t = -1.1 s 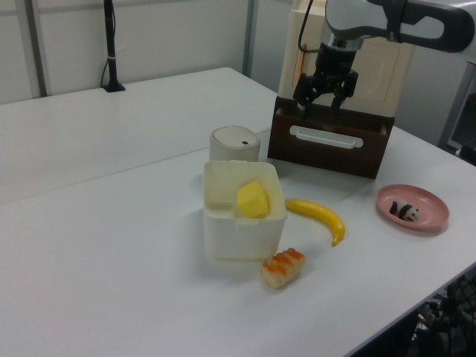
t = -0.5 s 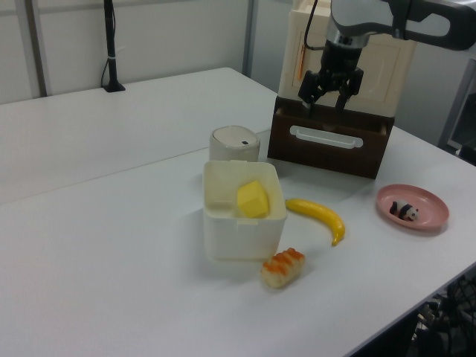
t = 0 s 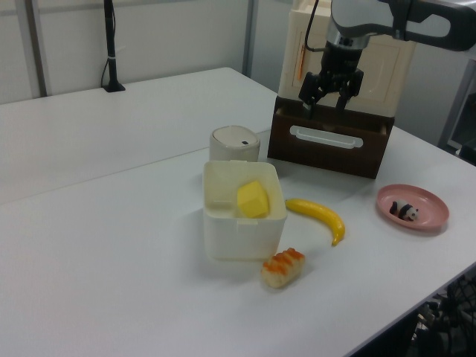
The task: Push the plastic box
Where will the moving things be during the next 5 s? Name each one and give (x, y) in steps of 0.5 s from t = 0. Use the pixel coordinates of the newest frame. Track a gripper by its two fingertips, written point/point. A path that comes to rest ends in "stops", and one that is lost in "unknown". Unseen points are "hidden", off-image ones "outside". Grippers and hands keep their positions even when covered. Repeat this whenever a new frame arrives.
white plastic box: (242, 210) (242, 210) (242, 210) (242, 210) (242, 210) (242, 210) (242, 210) (242, 210) (242, 210) (242, 210) (229, 209)
gripper: (338, 113)/(308, 118) (337, 115)/(309, 121) (333, 125)/(320, 138) (332, 128)/(333, 144) (331, 143)/(342, 159) (323, 164)/(336, 179) (304, 169)/(315, 186) (297, 165)/(306, 183) (290, 177)/(299, 195) (287, 179)/(290, 198) (273, 180)/(274, 200)

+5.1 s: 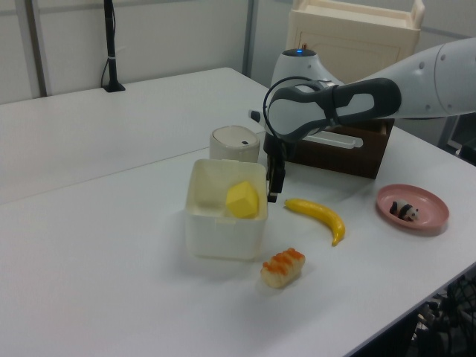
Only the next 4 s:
white plastic box: (227, 209) (207, 207) (195, 205) stops
yellow block: (242, 200) (225, 198) (215, 196) stops
gripper: (270, 181)/(271, 201) (252, 181)/(251, 202) (239, 176)/(237, 199) (248, 172)/(246, 194) (307, 146)/(307, 165) (338, 125)/(325, 140) (350, 124)/(323, 132) (352, 121)/(322, 126) (340, 128)/(311, 133)

